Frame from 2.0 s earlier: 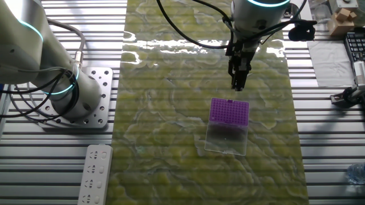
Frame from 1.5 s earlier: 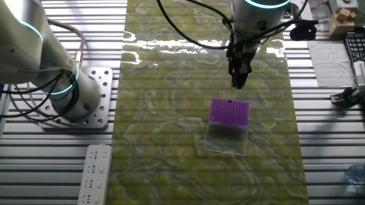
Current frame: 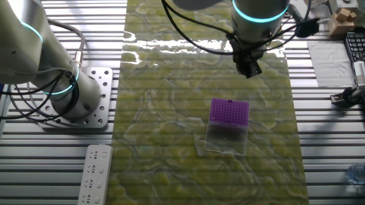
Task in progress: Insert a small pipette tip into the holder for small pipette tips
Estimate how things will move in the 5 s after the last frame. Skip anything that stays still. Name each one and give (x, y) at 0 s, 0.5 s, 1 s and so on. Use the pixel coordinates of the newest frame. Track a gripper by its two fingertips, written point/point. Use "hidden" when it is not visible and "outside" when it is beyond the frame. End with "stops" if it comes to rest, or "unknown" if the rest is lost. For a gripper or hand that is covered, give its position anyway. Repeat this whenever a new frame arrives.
gripper: (241, 71)/(241, 71) (243, 72)/(243, 72) (246, 72)/(246, 72) (246, 72)/(246, 72) (246, 72)/(246, 72) (246, 71)/(246, 71) (246, 71)/(246, 71) (246, 72)/(246, 72) (245, 73)/(246, 74) (245, 72)/(248, 76) (248, 71)/(251, 75)

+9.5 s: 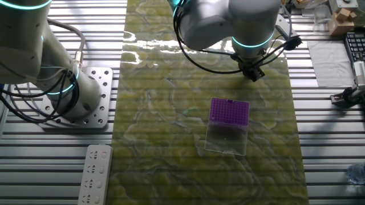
small clear pipette tip: hidden hidden hidden hidden (254, 94) (251, 102) (245, 108) (238, 111) (230, 115) (225, 117) (225, 118)
gripper: (246, 74)/(247, 76) (248, 74)/(248, 75) (250, 75)/(251, 76) (254, 82)/(255, 82) (255, 91)/(256, 92) (252, 101)/(253, 101) (246, 106)/(247, 107) (237, 112)/(238, 113) (227, 115)/(228, 116) stops

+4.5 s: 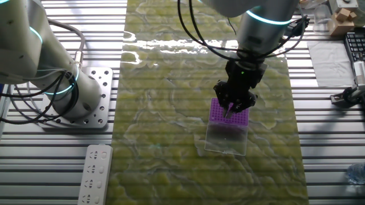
small clear pipette tip: (225, 117) (225, 118) (225, 118) (225, 118) (221, 115) (214, 116) stops
gripper: (226, 116)/(227, 116) (226, 116)/(227, 116) (227, 116)/(228, 116) (227, 116)/(228, 116) (223, 114)/(224, 114) (216, 114)/(217, 114) stops

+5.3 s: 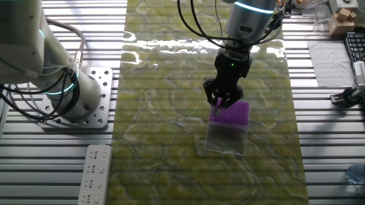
gripper: (215, 114)/(216, 114) (214, 114)/(215, 114) (214, 114)/(215, 115) (214, 114)/(215, 114) (214, 113)/(215, 113) (215, 112)/(216, 112) (216, 111)/(216, 111) (217, 108)/(217, 108) (217, 106)/(218, 107) (215, 105)/(221, 107) (215, 101)/(220, 103)

